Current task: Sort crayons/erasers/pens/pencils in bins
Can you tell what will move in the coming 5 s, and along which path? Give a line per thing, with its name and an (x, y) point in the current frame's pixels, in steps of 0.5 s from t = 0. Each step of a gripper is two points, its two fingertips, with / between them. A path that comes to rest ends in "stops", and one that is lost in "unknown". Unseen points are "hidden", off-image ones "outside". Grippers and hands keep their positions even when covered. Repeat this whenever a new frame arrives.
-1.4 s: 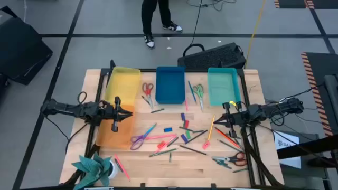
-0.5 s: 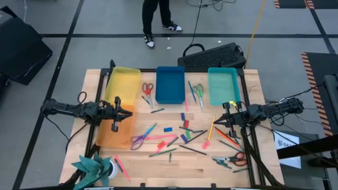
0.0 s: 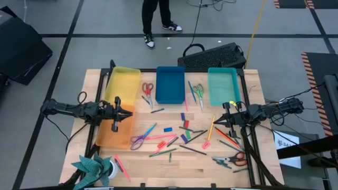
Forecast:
green-handled scissors: (199, 96) (199, 96) (199, 96) (199, 96) (199, 96) (199, 96) (199, 96) (199, 94) (200, 91) (200, 89) (210, 87)
robot's right gripper: (212, 125)/(212, 125) (213, 124)/(213, 124) (210, 110)/(210, 110) (191, 101)/(193, 97) (197, 99)/(199, 93) (193, 90)/(195, 85) (193, 89)/(194, 84) (194, 87)/(194, 84) (193, 86)/(193, 85) (195, 78)/(196, 77) (221, 64)/(221, 64)

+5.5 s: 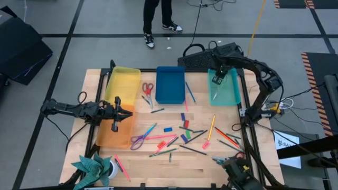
black and red scissors: (232, 159) (232, 159) (232, 159) (232, 159) (232, 159) hidden hidden hidden hidden (231, 147) (219, 91)
robot's right gripper: (219, 76)/(220, 75) (219, 76)/(221, 72) (214, 102)/(215, 96) (225, 151)/(225, 145) (236, 167)/(234, 161) (241, 157)/(239, 152) (239, 155)/(237, 152) (237, 156)/(237, 154) (236, 158)/(236, 157) (227, 138)/(227, 137) (224, 93)/(224, 92)

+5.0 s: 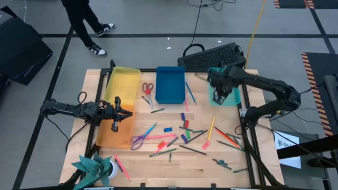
robot's left gripper: (133, 114)/(133, 116) (133, 114)/(133, 116) (133, 114)/(133, 116) (133, 114)/(133, 116) (133, 114)/(133, 116) (132, 112)/(131, 114) (132, 104)/(132, 105) (138, 94)/(139, 97) (145, 94)/(148, 100) (147, 86)/(150, 92) (148, 79)/(149, 84)
robot's right gripper: (224, 93)/(224, 92) (224, 89)/(224, 89) (223, 91)/(224, 90) (222, 91)/(223, 89) (213, 87)/(215, 84) (201, 88)/(202, 85) (199, 87)/(200, 84) (197, 88)/(198, 84) (196, 92)/(197, 89) stops

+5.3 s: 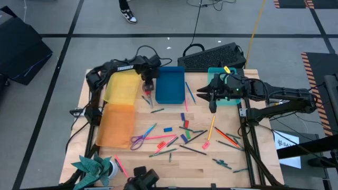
red-handled scissors: (148, 94) (148, 94) (148, 93) (150, 91) (153, 89) (158, 84) (175, 77) (183, 79) (184, 78) (192, 70) (211, 60)
robot's left gripper: (149, 82)/(150, 85) (149, 82)/(149, 85) (148, 84)/(148, 87) (148, 85)/(148, 86) (147, 83)/(147, 84) (158, 69)/(158, 69) (169, 62)/(169, 62) (180, 64)/(180, 65) (181, 65)/(181, 66) (174, 66)/(177, 72) (153, 64)/(158, 74)
robot's right gripper: (196, 94)/(197, 91) (196, 94)/(197, 91) (196, 95)/(197, 91) (196, 95)/(197, 91) (196, 95)/(197, 91) (192, 89)/(195, 84) (183, 80)/(187, 74) (181, 77)/(185, 72) (180, 75)/(182, 73) (184, 69)/(185, 68) (215, 60)/(216, 60)

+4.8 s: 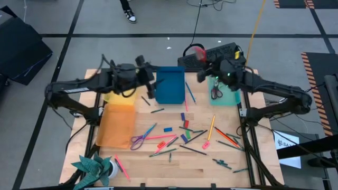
red-handled scissors: (203, 59) (219, 64) (222, 75) (226, 86) stops
robot's left gripper: (161, 66)/(165, 77) (151, 59)/(156, 69) (149, 61)/(153, 71) (139, 64)/(142, 74) (139, 68)/(142, 79) (143, 91)/(145, 101) (133, 112)/(134, 122) (134, 106)/(136, 116) (135, 99)/(139, 108) stops
robot's right gripper: (201, 60)/(202, 59) (215, 66)/(216, 66) (222, 75)/(223, 75) (225, 82)/(227, 82) (213, 81)/(217, 79) (194, 118)/(194, 113) (164, 136)/(163, 130) (148, 134)/(146, 127) (149, 135)/(146, 129) (151, 134)/(149, 131) (151, 134)/(150, 132)

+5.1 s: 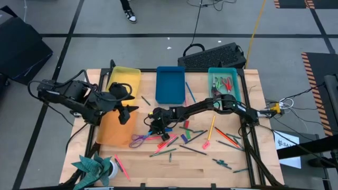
purple and blue scissors: (142, 137) (172, 115) (202, 92) (218, 85) (221, 87) stops
robot's left gripper: (135, 98)/(139, 107) (135, 96)/(139, 105) (139, 83)/(144, 93) (142, 73)/(147, 82) (143, 78)/(148, 88) (143, 80)/(148, 90) (143, 82)/(147, 92) stops
robot's right gripper: (152, 134)/(150, 132) (159, 128)/(158, 126) (204, 93)/(206, 91) (223, 87)/(225, 87) (212, 86)/(216, 85) (194, 98)/(198, 96) (192, 97)/(195, 95) (192, 99)/(194, 98) (194, 100)/(194, 100) (191, 86)/(192, 86) (173, 86)/(174, 86)

